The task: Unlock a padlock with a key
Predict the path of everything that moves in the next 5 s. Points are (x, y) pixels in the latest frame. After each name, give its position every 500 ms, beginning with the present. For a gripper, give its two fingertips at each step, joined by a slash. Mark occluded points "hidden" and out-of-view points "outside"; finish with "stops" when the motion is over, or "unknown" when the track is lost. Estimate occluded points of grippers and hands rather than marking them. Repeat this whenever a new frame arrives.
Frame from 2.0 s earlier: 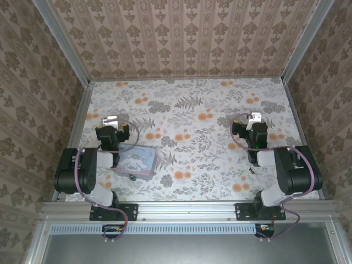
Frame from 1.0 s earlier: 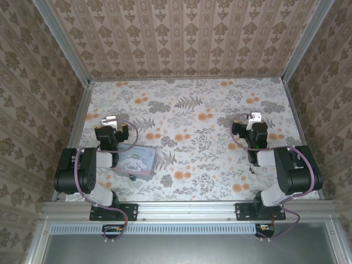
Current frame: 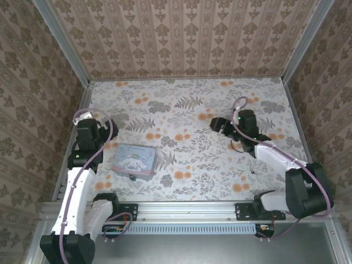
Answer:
light blue cartoon tin box: (134, 161) (136, 161) (138, 160) (145, 157) (170, 140) (181, 135) (186, 134) (189, 135) stops
small teal padlock: (133, 178) (134, 177) (136, 177) (144, 173) (172, 156) (181, 150) (185, 149) (188, 150) stops
small keys on a ring: (252, 170) hidden hidden hidden (252, 170) (252, 170) (252, 170) (252, 170) (252, 170) (252, 170) (234, 175)
robot's left gripper: (89, 133)/(108, 122) (105, 156)/(122, 145) (113, 159)/(128, 148) (124, 155)/(139, 147) (154, 140)/(170, 135) (163, 134)/(179, 129) (173, 133)/(190, 128) (168, 130)/(184, 123) (166, 125)/(181, 119) (167, 127)/(183, 121) (170, 129)/(185, 123)
robot's right gripper: (212, 121)/(223, 125) (171, 163)/(183, 163) (151, 162)/(163, 162) (154, 156)/(159, 156) (183, 134)/(187, 136) (191, 129)/(197, 133) (200, 129)/(207, 135) (218, 124)/(228, 132) (247, 146)/(258, 158) (246, 154)/(255, 166) (225, 160)/(234, 170)

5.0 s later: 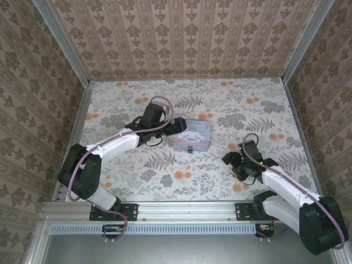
small keys on a ring: (234, 175) (234, 175) (234, 175) (234, 175) hidden hidden (208, 168) (208, 168) (208, 168) (208, 168) hidden
robot's left gripper: (170, 129)/(185, 123) (169, 129)/(185, 124) (169, 130)/(185, 125) (169, 131)/(185, 125) (169, 131)/(185, 125) (167, 131)/(184, 126) (163, 135)/(180, 130) (163, 136)/(180, 131) (164, 136)/(180, 131) (165, 138)/(181, 132) (168, 138)/(183, 132)
robot's right gripper: (225, 160)/(234, 170) (205, 143)/(215, 152) (229, 159)/(242, 168) (227, 170)/(240, 178) (220, 171)/(234, 176) (186, 157)/(199, 162) (205, 159)/(215, 163) (204, 162)/(214, 164) (204, 164)/(212, 163) (208, 163)/(209, 163) (204, 159)/(204, 159)

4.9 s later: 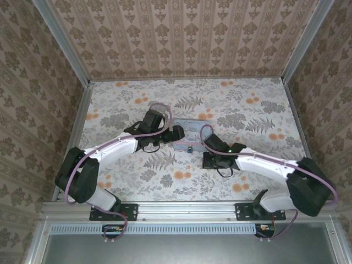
robot's left gripper: (167, 138)/(183, 132) (169, 140)/(183, 133) (179, 137)/(185, 131) (184, 132)/(187, 127) (187, 133)/(189, 129) (187, 130)/(187, 130) (186, 132)/(186, 132) (181, 127)/(181, 127) (184, 129)/(184, 129) (187, 127)/(187, 127) (187, 125)/(187, 125)
robot's right gripper: (206, 162)/(207, 162) (197, 158)/(197, 158) (194, 140)/(194, 140) (190, 130)/(190, 130) (189, 128)/(189, 128) (189, 127)/(189, 128) (197, 120)/(202, 128) (200, 121)/(206, 126) (192, 123)/(194, 125) (190, 120)/(191, 122) (187, 122)/(188, 124)

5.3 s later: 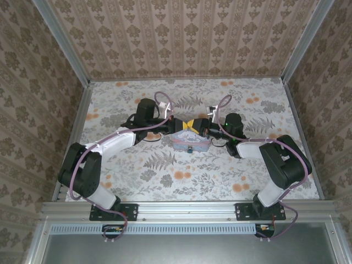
small keys on a ring: (188, 128) (188, 130) (189, 132) (189, 132) (190, 131) (188, 130) (186, 129) (183, 128) (181, 125) (179, 122) (179, 122)
robot's left gripper: (188, 125)/(188, 125) (185, 125)/(189, 123) (174, 126)/(178, 119) (184, 125)/(187, 120) (188, 128)/(189, 124) (189, 126)/(189, 124) (189, 125)/(189, 125) (182, 124)/(182, 124) (178, 119)/(178, 119) stops
robot's right gripper: (187, 122)/(188, 123) (188, 123)/(188, 124) (192, 128)/(192, 128) (191, 128)/(191, 128) (192, 126)/(193, 126) (192, 126)/(192, 126) (192, 126)/(193, 126) (197, 119)/(205, 126) (189, 121)/(194, 124) (183, 118)/(185, 120) (178, 120)/(180, 121)

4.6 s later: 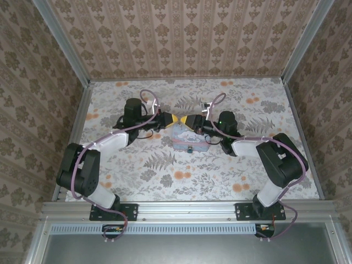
robot's left gripper: (178, 118)/(178, 118) (179, 117)/(179, 117) (179, 117)/(179, 117) (179, 117)/(179, 117) (173, 120)/(177, 114) (176, 141)/(188, 139) (182, 158)/(196, 160) (187, 151)/(201, 155) (190, 149)/(203, 154) (192, 147)/(205, 151) (192, 145)/(203, 146)
robot's right gripper: (181, 118)/(183, 120) (179, 119)/(180, 121) (179, 119)/(180, 120) (179, 119)/(179, 120) (185, 126)/(185, 126) (199, 133)/(200, 133) (205, 131)/(205, 131) (207, 128)/(207, 128) stops

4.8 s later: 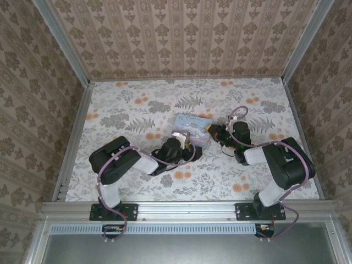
light blue cartoon tin box: (192, 131) (192, 130) (193, 130) (192, 130) (192, 129) (192, 128) (192, 125) (192, 125) (192, 125) (192, 124) (194, 122)
robot's left gripper: (192, 145)/(203, 147) (192, 145)/(200, 145) (192, 144)/(196, 144) (193, 144)/(198, 144) (194, 144)/(196, 143) (191, 142)/(192, 142) (191, 143)/(191, 143) (183, 140)/(192, 138) (183, 140)/(193, 141) (186, 138)/(195, 140) (192, 135)/(201, 138)

